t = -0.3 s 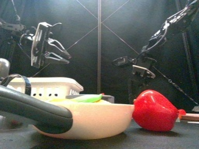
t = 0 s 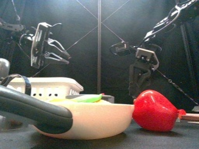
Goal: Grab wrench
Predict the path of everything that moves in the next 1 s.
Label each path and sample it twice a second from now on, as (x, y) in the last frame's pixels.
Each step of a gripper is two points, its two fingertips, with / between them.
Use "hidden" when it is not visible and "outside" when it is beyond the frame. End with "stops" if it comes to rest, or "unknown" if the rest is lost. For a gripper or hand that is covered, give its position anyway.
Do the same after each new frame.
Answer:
right gripper: (132, 98)/(136, 99) (143, 106)/(148, 105) (146, 114)/(149, 111)

